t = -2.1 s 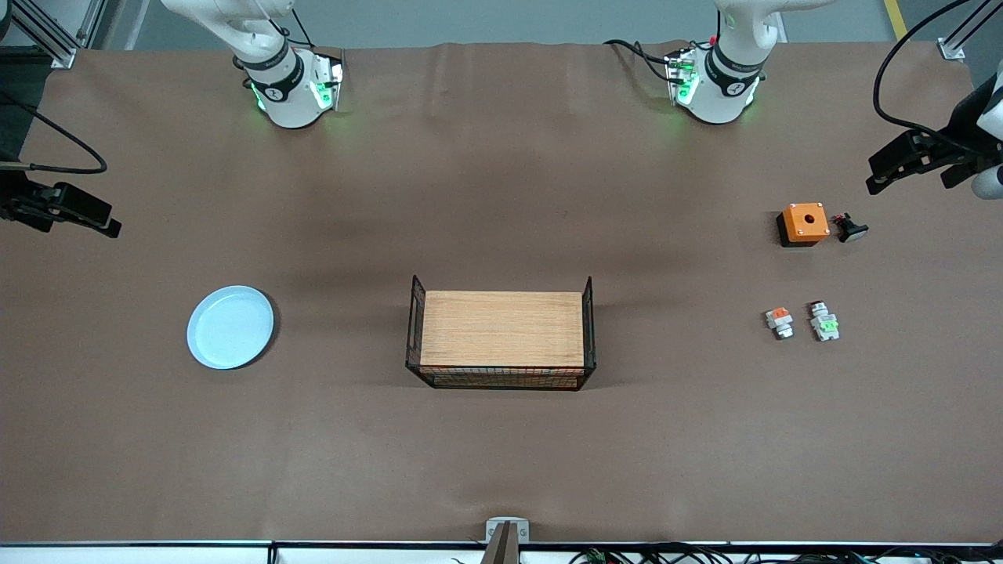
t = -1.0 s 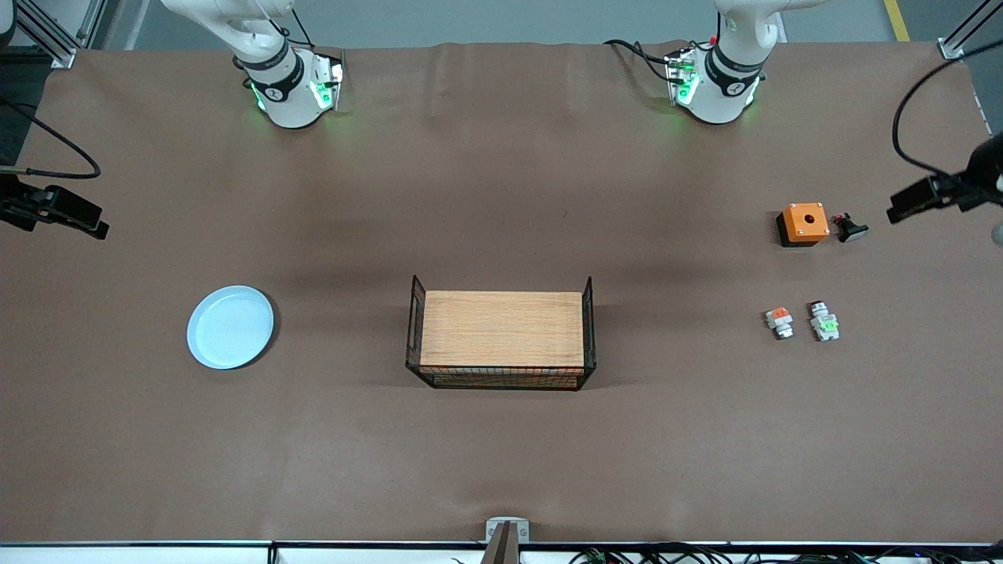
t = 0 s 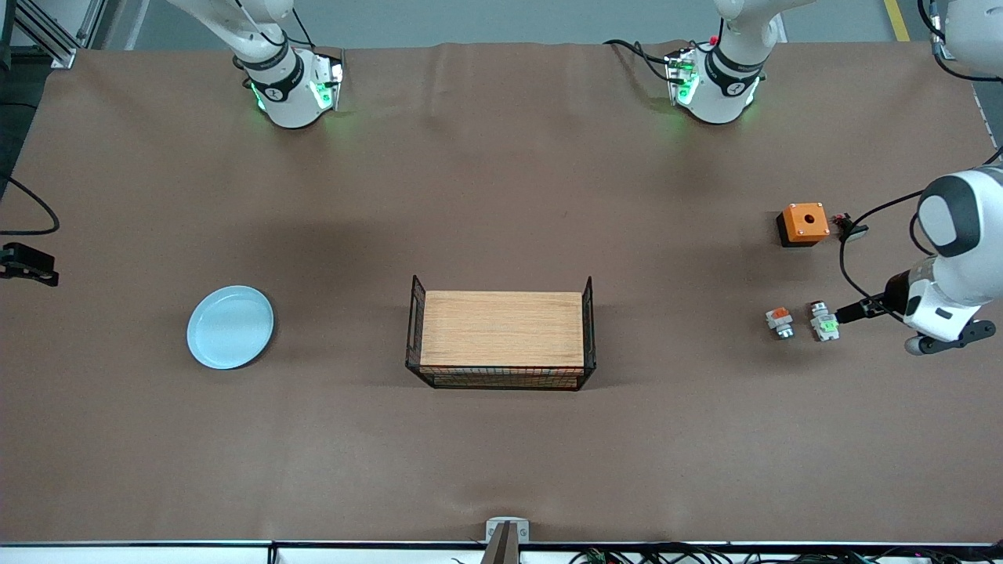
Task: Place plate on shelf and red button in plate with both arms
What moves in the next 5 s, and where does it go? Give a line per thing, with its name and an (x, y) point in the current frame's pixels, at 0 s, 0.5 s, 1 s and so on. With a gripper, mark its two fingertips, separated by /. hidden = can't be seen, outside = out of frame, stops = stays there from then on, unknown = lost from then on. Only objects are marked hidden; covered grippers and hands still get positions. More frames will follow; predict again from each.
light blue plate: (230, 327) (230, 327) (230, 327) (230, 327) (230, 327) (230, 327) (230, 328) (230, 329) (230, 326) (221, 297) (248, 238)
green and white push button: (824, 321) (824, 321) (824, 321) (845, 324) (876, 322) (913, 287) (905, 241) (886, 225) stops
robot's left gripper: (841, 318)/(882, 305) (810, 328)/(845, 317) (815, 323)/(846, 315) (818, 325)/(834, 321) (861, 324)/(881, 321) (893, 283)/(918, 281) (883, 235)/(911, 235) (860, 218)/(889, 219) stops
robot's right gripper: outside/(52, 280) (50, 314)/(105, 307) (110, 347)/(155, 343) (147, 341)/(186, 341) (165, 328)/(201, 332) (178, 322)/(204, 327) (188, 323)/(199, 325) (191, 324)/(192, 324) (187, 316)/(188, 316) (176, 282)/(177, 282) (190, 205)/(191, 205)

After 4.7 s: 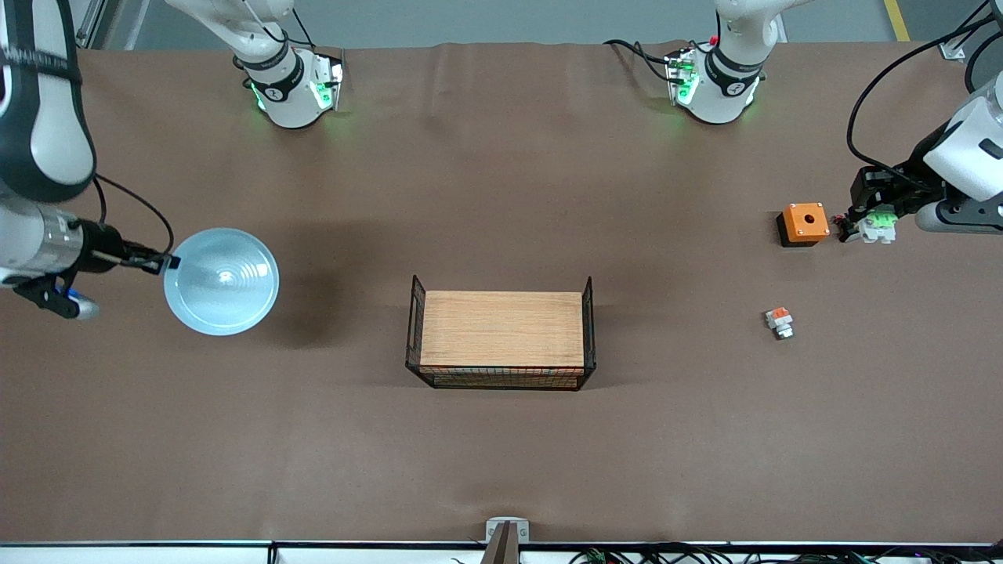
light blue plate: (221, 280) (262, 216) (354, 198) (442, 201) (493, 237) (507, 271) (505, 290) (502, 310) (502, 318) stops
green and white push button: (878, 224) (879, 224) (883, 224) (885, 224) (885, 224) (885, 224) (885, 225) (885, 225) (857, 225) (814, 225) (767, 225)
robot's left gripper: (853, 217)/(882, 218) (855, 217)/(883, 218) (857, 217)/(885, 218) (860, 218)/(889, 218) (861, 218)/(889, 218) (861, 218)/(889, 218) (860, 218)/(889, 218) (860, 218)/(889, 219) (859, 219)/(887, 220) (847, 224)/(875, 223) (741, 221)/(767, 218)
robot's right gripper: (176, 260)/(177, 260) (216, 179)/(217, 180) (324, 139)/(325, 140) (445, 135)/(445, 136) (499, 186)/(499, 187) (511, 218)/(511, 220) (509, 246)/(509, 247) (504, 262)/(504, 263) (504, 271)/(504, 274) (501, 251)/(501, 286) (471, 206)/(481, 255)

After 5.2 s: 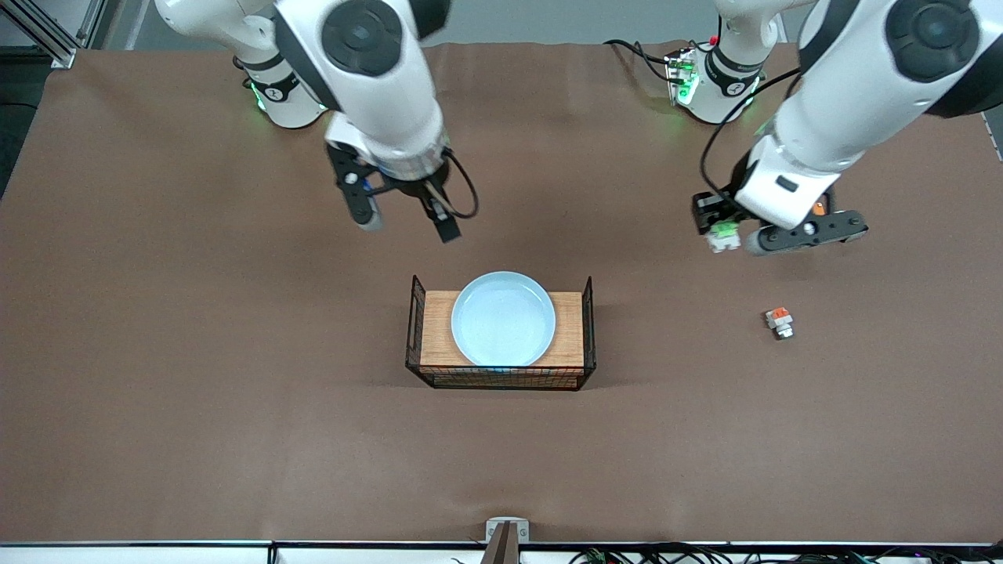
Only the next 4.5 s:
green and white push button: (722, 232) (606, 248) (541, 286) (532, 306) stops
robot's left gripper: (698, 229)/(722, 224) (572, 242)/(593, 233) (528, 288)/(547, 278) (514, 305)/(533, 295) (518, 313)/(555, 290) (654, 306)/(705, 277) (856, 255)/(925, 235) (897, 213)/(965, 200) (834, 191)/(903, 187) (836, 182)/(905, 179)
robot's right gripper: (426, 183)/(448, 231) (313, 156)/(353, 196) (227, 164)/(274, 190) (114, 195)/(167, 208) (80, 200)/(142, 206) (73, 212)/(137, 217) (50, 230)/(115, 236) stops

